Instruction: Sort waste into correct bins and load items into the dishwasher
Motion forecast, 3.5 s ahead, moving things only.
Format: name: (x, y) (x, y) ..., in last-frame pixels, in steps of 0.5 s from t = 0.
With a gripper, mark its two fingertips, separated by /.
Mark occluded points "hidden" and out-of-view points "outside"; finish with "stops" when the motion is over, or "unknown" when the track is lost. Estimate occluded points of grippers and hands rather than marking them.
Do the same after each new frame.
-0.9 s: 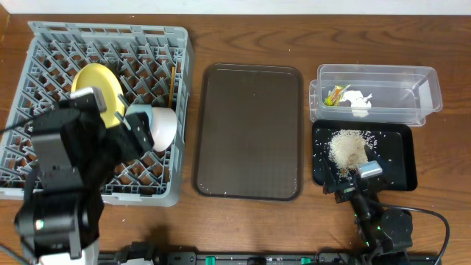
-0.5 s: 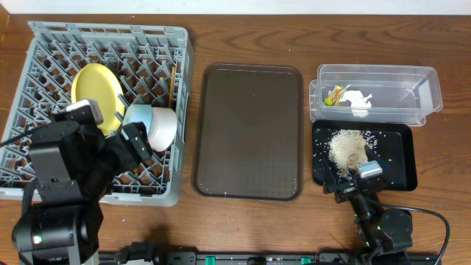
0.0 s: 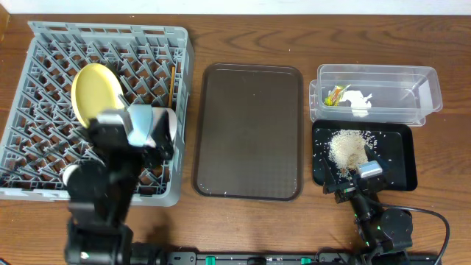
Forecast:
left gripper: (103, 116)/(166, 111) (136, 145)/(177, 148) stops

